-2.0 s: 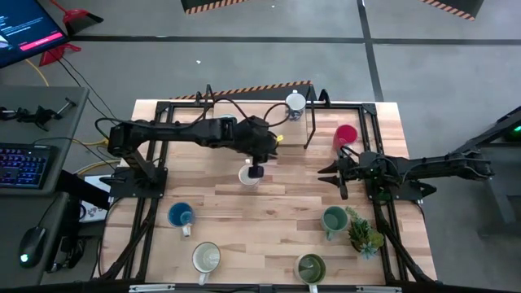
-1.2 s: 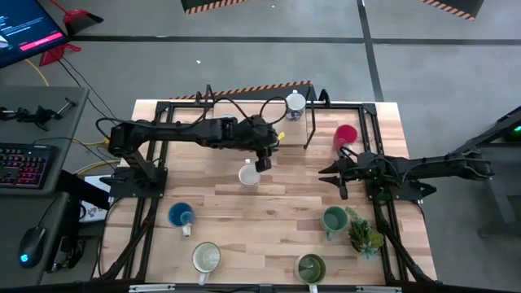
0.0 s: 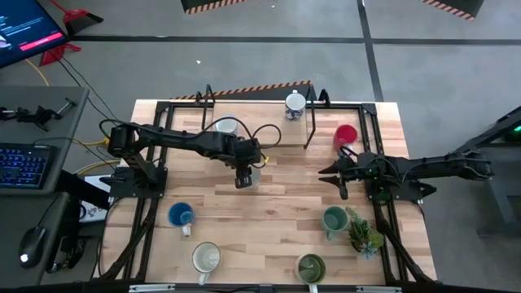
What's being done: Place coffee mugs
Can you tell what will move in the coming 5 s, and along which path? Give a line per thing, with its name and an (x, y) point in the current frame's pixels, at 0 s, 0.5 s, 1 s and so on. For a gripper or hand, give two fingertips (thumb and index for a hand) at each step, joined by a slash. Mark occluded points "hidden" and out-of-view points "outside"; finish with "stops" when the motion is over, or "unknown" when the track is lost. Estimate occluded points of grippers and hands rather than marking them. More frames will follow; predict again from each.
robot's left gripper: (250, 164)/(251, 171) (250, 165)/(251, 172) (258, 160)/(258, 168) (249, 163)/(249, 170) (246, 167)/(247, 173) (245, 164)/(247, 171) (242, 168)/(245, 175) (242, 172)/(244, 179) (243, 172)/(245, 178) (250, 172)/(252, 178) (251, 175)/(251, 176)

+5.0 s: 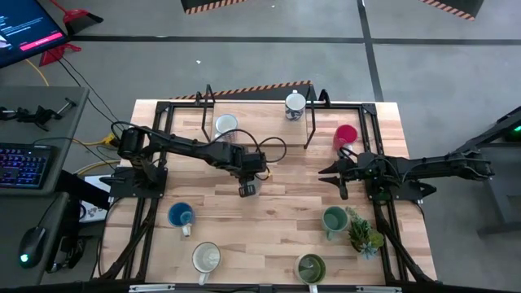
white mug: (251, 181) (250, 148) (249, 114) (245, 94) (235, 95) (225, 98) (226, 101) (227, 103) stops
robot's left gripper: (251, 175)/(251, 176) (257, 161)/(258, 162) (255, 112)/(255, 112) (235, 80)/(235, 80) (231, 86)/(231, 87) (219, 90)/(219, 90) (220, 96)/(220, 96) (223, 98)/(223, 98) (223, 101)/(224, 103) (222, 96)/(224, 100) (221, 92)/(223, 97)

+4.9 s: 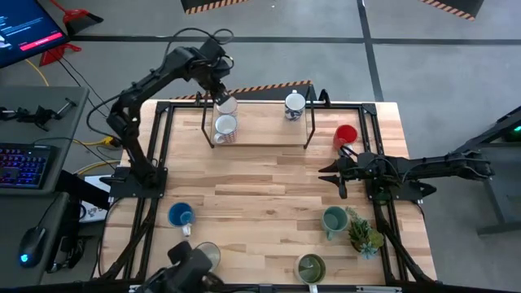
robot's left gripper: (219, 88)/(222, 93) (205, 122)/(207, 127) (183, 161)/(184, 166) (196, 178)/(195, 183) (207, 173)/(206, 179) (211, 172)/(210, 179) (211, 164)/(212, 171) stops
robot's right gripper: (318, 177)/(318, 172) (317, 176)/(317, 172) (316, 173)/(316, 168) (319, 170)/(318, 165) (329, 170)/(328, 164) (305, 176)/(303, 170) (259, 192)/(257, 186) (242, 205)/(238, 199) (279, 223)/(276, 218) (299, 225)/(297, 219) (327, 214)/(327, 209)

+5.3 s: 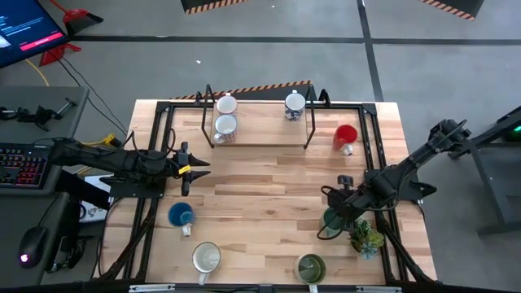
teal green mug: (335, 221) (335, 221) (335, 221) (331, 217) (305, 203) (292, 159) (290, 140) (293, 133) stops
robot's right gripper: (332, 211)/(331, 205) (331, 212)/(331, 206) (328, 211)/(328, 206) (323, 206)/(324, 202) (305, 189)/(305, 188) (294, 142)/(294, 142) (287, 126)/(287, 126) (291, 121)/(291, 121) stops

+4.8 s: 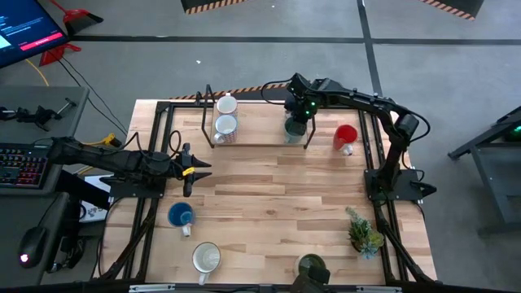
red mug: (345, 138) (345, 138) (345, 138) (345, 138) (345, 138) (345, 138) (345, 138) (345, 138) (346, 137) (343, 128) (322, 103)
robot's right gripper: (294, 122)/(294, 121) (294, 122)/(294, 122) (293, 123)/(294, 120) (296, 118)/(297, 114) (319, 122)/(321, 118) (336, 132)/(339, 129) (336, 143)/(339, 140) (335, 146)/(337, 143) (333, 147)/(334, 146) (337, 132)/(337, 131) (319, 101)/(319, 100)

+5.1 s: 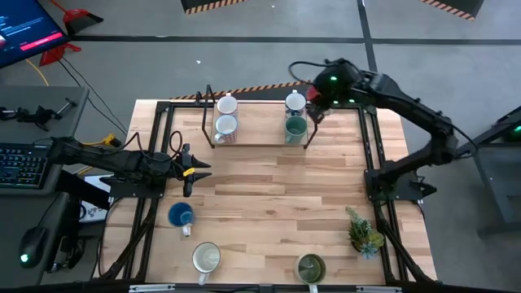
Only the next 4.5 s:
red mug: (318, 98) (286, 112) (273, 121) (266, 128) (264, 128) (263, 127) stops
human hand: outside outside outside outside outside (286, 290)/(289, 280) (280, 287)/(284, 277) (277, 283)/(280, 274) (277, 290)/(286, 281) (268, 289)/(281, 286)
robot's right gripper: (310, 100)/(310, 100) (275, 118)/(275, 118) (262, 131)/(263, 130) (259, 139)/(259, 138) (259, 140)/(258, 139) (265, 135)/(264, 135) (268, 138)/(268, 138) (268, 136)/(267, 136) (265, 137)/(263, 135) (265, 135)/(262, 133)

